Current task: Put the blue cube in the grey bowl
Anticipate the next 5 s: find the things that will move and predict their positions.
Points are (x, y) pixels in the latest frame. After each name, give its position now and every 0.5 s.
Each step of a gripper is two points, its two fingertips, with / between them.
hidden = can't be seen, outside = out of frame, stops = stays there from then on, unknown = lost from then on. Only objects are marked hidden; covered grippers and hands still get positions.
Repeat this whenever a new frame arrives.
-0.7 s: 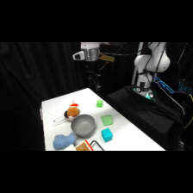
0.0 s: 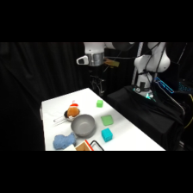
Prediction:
blue cube: (107, 135) (107, 135) (107, 135) (107, 135) (107, 135) (107, 135) (107, 135) (107, 135) (107, 135) (108, 134) (106, 127)
black robot gripper: (101, 96)/(93, 90) (104, 107)/(97, 99) (107, 117)/(101, 107) (109, 125)/(103, 114) (111, 131)/(104, 120) (112, 135)/(105, 124) (113, 138)/(106, 126) (111, 140)/(105, 128) (110, 140)/(104, 131) (110, 139)/(106, 131) (108, 132)/(104, 125)

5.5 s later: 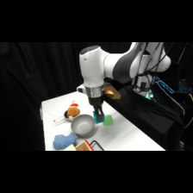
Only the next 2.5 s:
blue cube: (99, 117) (89, 113) (85, 115) (83, 119) (83, 123) (84, 127)
black robot gripper: (100, 122)/(97, 115) (88, 116)/(89, 110) (83, 119)/(85, 113) (81, 123)/(83, 116) (81, 125)/(83, 118) (80, 123)/(83, 113)

